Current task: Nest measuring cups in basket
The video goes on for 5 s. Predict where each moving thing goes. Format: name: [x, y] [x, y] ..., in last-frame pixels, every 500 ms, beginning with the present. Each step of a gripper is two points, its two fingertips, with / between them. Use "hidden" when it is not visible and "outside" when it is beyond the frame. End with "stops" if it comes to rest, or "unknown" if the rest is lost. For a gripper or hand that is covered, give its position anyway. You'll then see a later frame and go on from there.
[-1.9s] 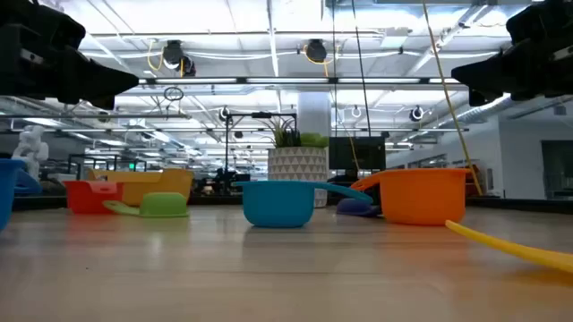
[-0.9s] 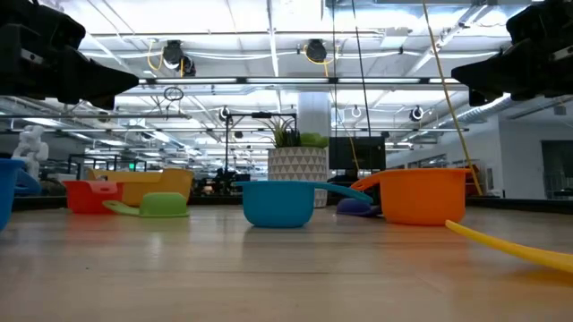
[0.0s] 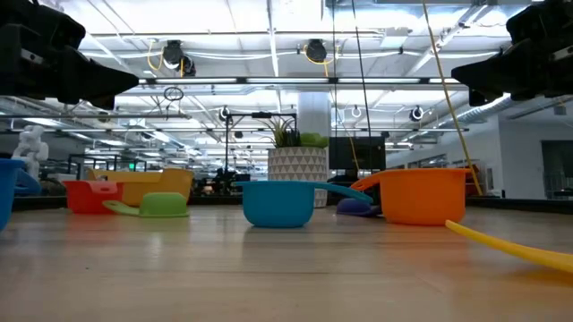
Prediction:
robot's left gripper: [137, 83]/[134, 81] [137, 83]/[134, 81] [137, 83]/[134, 81] [137, 83]/[134, 81] [138, 77]/[135, 75] [138, 76]/[135, 74] [138, 73]/[135, 72] [139, 72]/[136, 70] [143, 76]/[141, 75] [145, 78]/[143, 77] [146, 64]/[145, 63]
robot's right gripper: [456, 87]/[456, 87] [456, 87]/[456, 87] [456, 87]/[456, 87] [456, 87]/[456, 87] [456, 87]/[456, 87] [454, 73]/[454, 73] outside [388, 22]/[388, 22] [345, 84]/[346, 87] [362, 130]/[369, 138] [366, 150]/[378, 166]

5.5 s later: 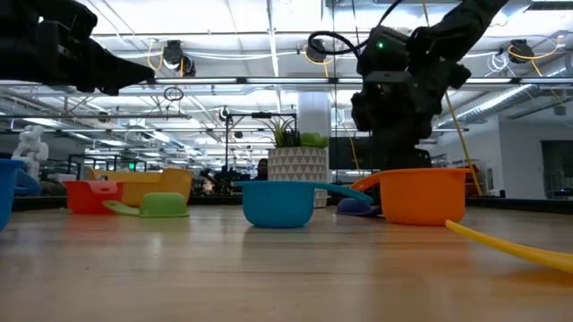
orange measuring cup: [418, 195] [418, 195] [421, 188] [413, 185] [415, 195] [416, 195] [419, 194] [397, 170] [316, 112] [272, 101] [258, 107]
robot's left gripper: [155, 73]/[154, 72] [161, 75]/[159, 74] [161, 66]/[160, 65] [161, 66]/[160, 65] [161, 63]/[160, 62] [162, 56]/[161, 55] [163, 52]/[162, 51] [163, 37]/[162, 36] [182, 40]/[181, 38] [194, 70]/[197, 58] [201, 35]/[197, 12]
robot's right gripper: [368, 167]/[378, 187] [368, 165]/[376, 186] [371, 175]/[373, 182] [359, 167]/[360, 175] [388, 136]/[390, 146] [413, 160]/[412, 159] [419, 192]/[418, 191] [395, 166]/[395, 166] [324, 112]/[324, 112] [274, 124]/[274, 124] [265, 115]/[265, 116]

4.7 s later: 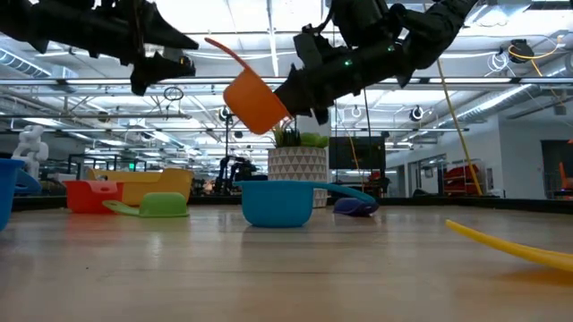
orange measuring cup: [254, 97] [260, 112] [267, 117] [267, 120] [267, 118] [270, 114] [275, 111] [258, 103] [219, 92] [204, 84] [210, 90]
robot's left gripper: [196, 69]/[198, 45] [203, 43]/[199, 33] [228, 51]/[230, 51] [235, 67]/[238, 69] [234, 78]/[235, 80] [249, 78]/[239, 93] [249, 79]/[247, 82] [235, 82]/[235, 82] [186, 62]/[186, 63] [178, 58]/[178, 59] [179, 57]/[179, 57]
robot's right gripper: [262, 110]/[262, 111] [271, 125]/[271, 125] [275, 126]/[275, 126] [278, 128]/[278, 128] [278, 126]/[278, 127] [275, 124]/[275, 124] [279, 129]/[280, 129] [279, 115]/[283, 121] [263, 44]/[262, 56] [224, 52]/[225, 65] [220, 78]/[220, 82]

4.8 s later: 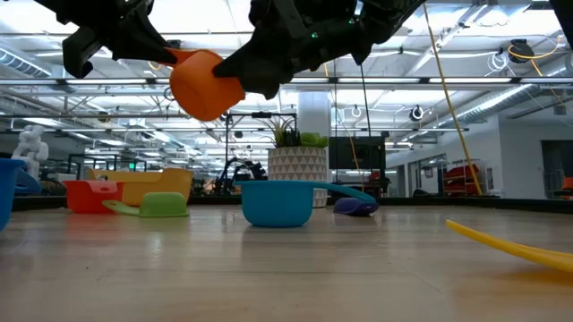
orange measuring cup: [204, 83] [219, 99] [228, 100] [227, 97] [226, 100] [226, 108] [209, 111] [185, 120] [167, 142] [159, 171] [156, 182]
robot's left gripper: [178, 58]/[178, 59] [181, 53]/[178, 59] [188, 25]/[185, 26] [219, 44]/[209, 44] [230, 81]/[215, 84] [224, 99]/[219, 100] [204, 106]/[204, 106] [174, 115]/[174, 116] [172, 143]/[172, 143] [165, 172]/[165, 173] [163, 183]/[163, 184]
robot's right gripper: [217, 75]/[217, 85] [221, 87]/[222, 87] [225, 89]/[225, 89] [226, 87]/[226, 87] [228, 91]/[228, 91] [232, 97]/[232, 97] [238, 97]/[239, 98] [295, 86]/[295, 87] [324, 52]/[324, 53] [328, 58]/[328, 58] [328, 58]/[328, 58]

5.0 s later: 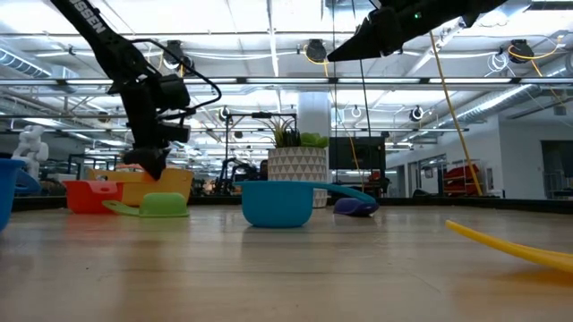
dark blue measuring cup: [5, 191] [5, 191] [5, 191] [5, 191] [5, 191] [5, 191] [5, 191] [10, 190] [93, 129] [155, 112] [163, 115]
robot's left gripper: [163, 183]/[163, 184] [160, 176]/[158, 180] [169, 133]/[171, 137] [163, 133]/[161, 135] [107, 110]/[93, 106] outside outside outside [75, 120]/[73, 120] [173, 106]/[173, 106] [178, 114]/[178, 114]
robot's right gripper: [328, 58]/[328, 58] [328, 57]/[328, 58] [326, 53]/[327, 56] [319, 72]/[322, 76] [308, 67]/[310, 72] [304, 53]/[305, 59] [304, 53]/[305, 58] [304, 54]/[305, 58] [303, 51]/[304, 56] [303, 58]/[305, 60] [303, 58]/[305, 61]

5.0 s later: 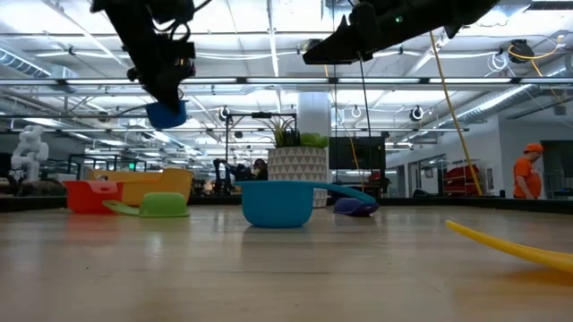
dark blue measuring cup: [163, 115] [158, 140] [157, 157] [156, 157] hidden hidden hidden hidden hidden hidden hidden
robot's left gripper: [178, 114]/[178, 114] [173, 140]/[173, 140] [172, 158]/[173, 158] [172, 158]/[173, 158] [170, 167]/[172, 168] [168, 168]/[171, 170] [174, 151]/[180, 154] [149, 150]/[155, 152] [137, 168]/[143, 171] [133, 172]/[139, 176] [154, 144]/[159, 146]

